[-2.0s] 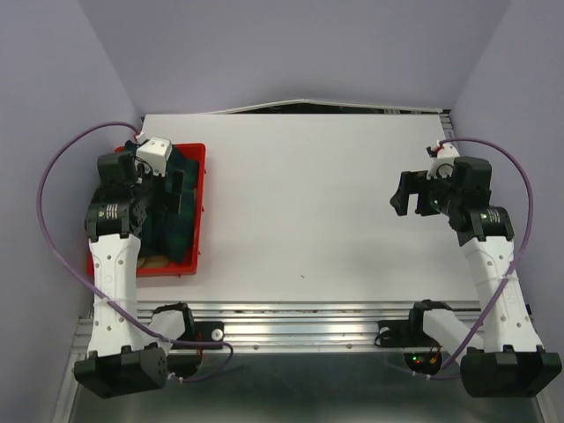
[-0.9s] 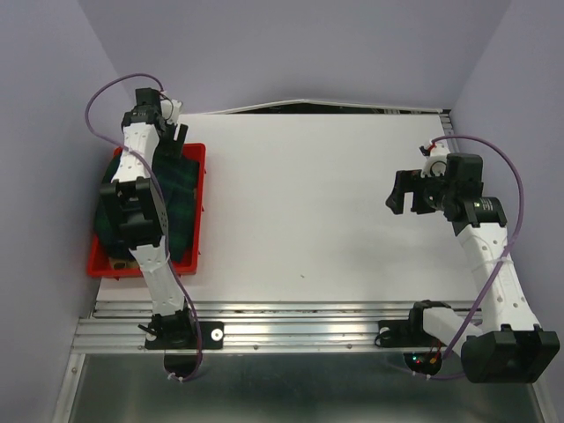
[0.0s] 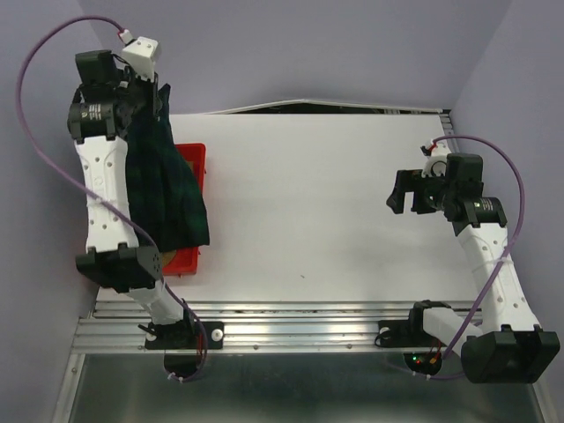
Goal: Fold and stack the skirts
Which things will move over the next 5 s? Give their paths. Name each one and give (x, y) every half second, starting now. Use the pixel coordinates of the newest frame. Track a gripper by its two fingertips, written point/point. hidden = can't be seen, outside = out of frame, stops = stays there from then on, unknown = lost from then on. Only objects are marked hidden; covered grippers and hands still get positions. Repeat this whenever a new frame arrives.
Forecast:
green plaid skirt: (160, 182) (238, 182) (293, 232) (283, 224) (281, 223) (280, 220) (283, 214) (303, 174) (302, 236) (310, 217) (321, 196)
robot's left gripper: (163, 104)/(163, 104) (255, 123)/(255, 123) (295, 188)/(295, 188) (269, 176)/(269, 176) (262, 174)/(262, 174) (263, 175)/(263, 175) (259, 167)/(259, 167) (246, 153)/(246, 153) (238, 181)/(238, 181) (252, 145)/(252, 145) (244, 192)/(252, 212)
robot's right gripper: (388, 200)/(418, 198) (389, 188)/(419, 185) (385, 198)/(413, 191) (382, 223)/(401, 215) (377, 241)/(392, 222) (360, 238)/(371, 216) (371, 204)/(371, 204) (415, 143)/(415, 143) (426, 166)/(426, 166) (406, 126)/(406, 126) (409, 203)/(409, 203)

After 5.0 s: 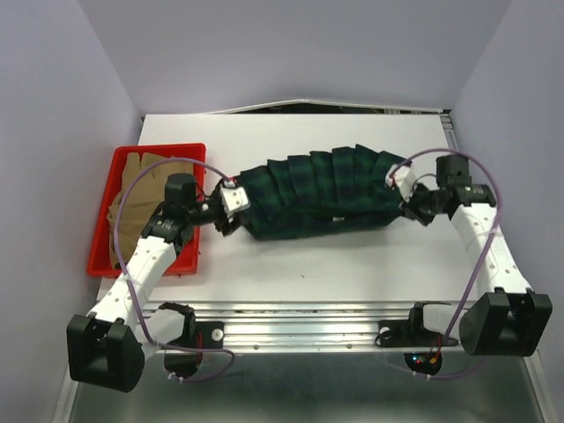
green plaid skirt: (322, 195) (326, 213) (327, 216) (327, 216) (325, 211) (325, 209) (326, 208) (327, 204) (317, 181) (316, 194) (324, 264)
robot's left gripper: (243, 198)/(251, 221) (265, 237)/(267, 267) (271, 263)/(269, 289) (282, 263)/(283, 279) (280, 252)/(280, 252) (275, 248)/(275, 248) (275, 245)/(275, 245) (275, 233)/(275, 233) (266, 192)/(266, 192) (236, 174)/(236, 174) (241, 196)/(241, 196)
robot's right gripper: (407, 215)/(407, 215) (408, 248)/(408, 248) (409, 252)/(409, 252) (409, 252)/(410, 251) (407, 257)/(413, 241) (407, 268)/(410, 248) (405, 272)/(408, 249) (403, 261)/(404, 253) (415, 187)/(415, 187) (439, 149)/(440, 148) (438, 177)/(439, 175)

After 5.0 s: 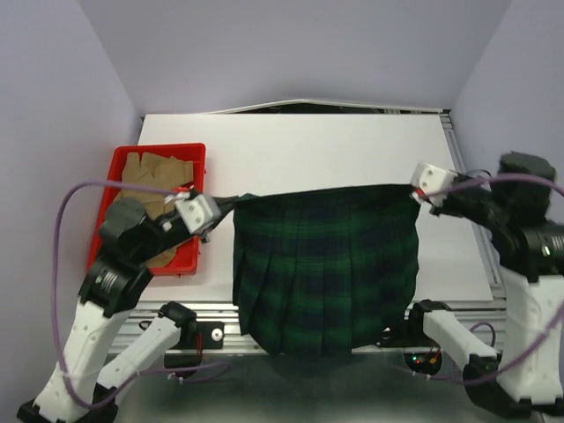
green plaid skirt: (324, 264) (322, 237) (324, 236) (327, 233) (327, 218) (319, 220) (320, 227) (318, 230) (310, 233) (303, 231) (299, 233)
robot's left gripper: (241, 196)/(241, 196) (227, 151)/(248, 162) (247, 198)/(258, 206) (267, 219)/(273, 224) (287, 160)/(294, 166) (274, 157)/(287, 167) (279, 220)/(288, 230) (281, 220)/(287, 226) (269, 229)/(274, 240) (269, 203)/(275, 210) (261, 216)/(266, 227)
robot's right gripper: (438, 177)/(439, 175) (397, 172)/(416, 154) (385, 210)/(397, 200) (396, 243)/(405, 231) (359, 259)/(365, 245) (356, 216)/(364, 205) (376, 245)/(384, 234) (348, 254)/(350, 242) (356, 212)/(362, 204) (362, 262)/(367, 253) (351, 277)/(355, 268)

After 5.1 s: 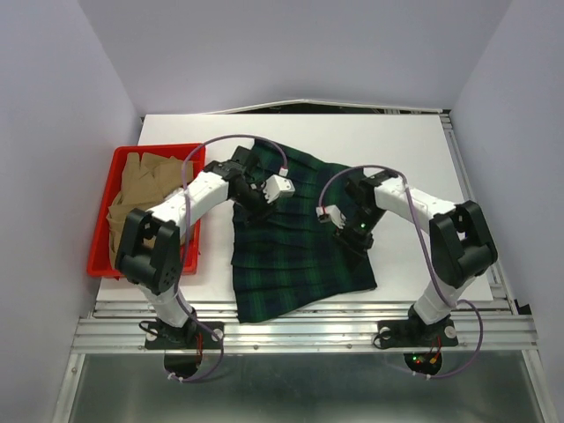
green plaid skirt: (298, 234) (298, 234) (298, 234) (297, 234) (293, 243) (291, 250) (289, 257) (289, 257) (295, 232) (301, 205) (302, 205)
robot's left gripper: (259, 215)/(264, 228) (254, 153)/(263, 168) (268, 130)/(281, 143) (270, 125)/(284, 141) (246, 129)/(262, 144) (236, 144)/(246, 169) (276, 161)/(271, 188) (272, 175)/(265, 200) (272, 166)/(272, 166) (269, 133)/(269, 133) (266, 147)/(267, 156)
robot's right gripper: (349, 272)/(353, 262) (343, 180)/(357, 169) (343, 173)/(358, 162) (347, 177)/(347, 177) (326, 183)/(326, 183) (339, 237)/(339, 237) (336, 235)/(336, 235) (337, 234)/(337, 234) (344, 209)/(344, 209) (351, 161)/(351, 161) (350, 167)/(350, 167)

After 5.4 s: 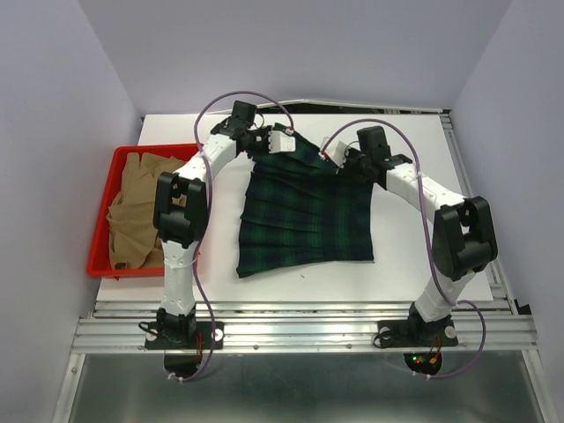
green plaid skirt: (303, 205) (303, 205) (303, 205) (303, 205) (301, 206) (302, 229) (303, 232) (304, 234) (305, 238) (305, 231) (306, 224)
robot's left gripper: (267, 145)/(268, 151) (275, 146)/(275, 157) (280, 150)/(280, 151) (275, 143)/(275, 143) (254, 129)/(254, 129) (257, 224)/(257, 224) (259, 242)/(259, 242) (260, 199)/(260, 199) (257, 269)/(258, 278) (272, 235)/(276, 247) (268, 233)/(270, 235)
robot's right gripper: (350, 168)/(350, 168) (350, 168)/(350, 168) (350, 169)/(350, 169) (352, 168)/(352, 168) (353, 157)/(353, 157) (358, 220)/(358, 220) (357, 229)/(357, 229) (360, 202)/(360, 202) (367, 263)/(366, 236) (350, 210)/(356, 191) (347, 222)/(353, 212)

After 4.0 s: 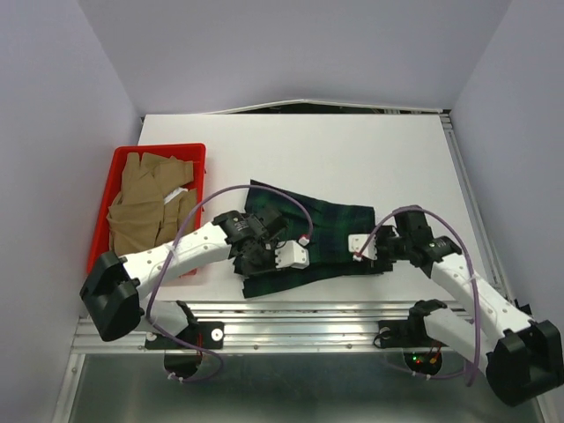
green plaid skirt: (305, 239) (305, 231) (306, 224) (304, 216) stops
robot's left gripper: (258, 270)/(259, 275) (271, 234)/(275, 248) (268, 238)/(270, 240) (265, 226)/(269, 230) (308, 195)/(314, 204) (332, 213)/(335, 224) (346, 215)/(349, 228) (350, 215)/(353, 229) (348, 223)/(348, 223) (354, 215)/(354, 215) (360, 229)/(360, 229)
robot's right gripper: (366, 260)/(365, 236) (352, 212)/(359, 192) (346, 222)/(352, 211) (327, 188)/(336, 181) (373, 149)/(386, 149) (373, 220)/(375, 221) (370, 227)/(372, 228) stops

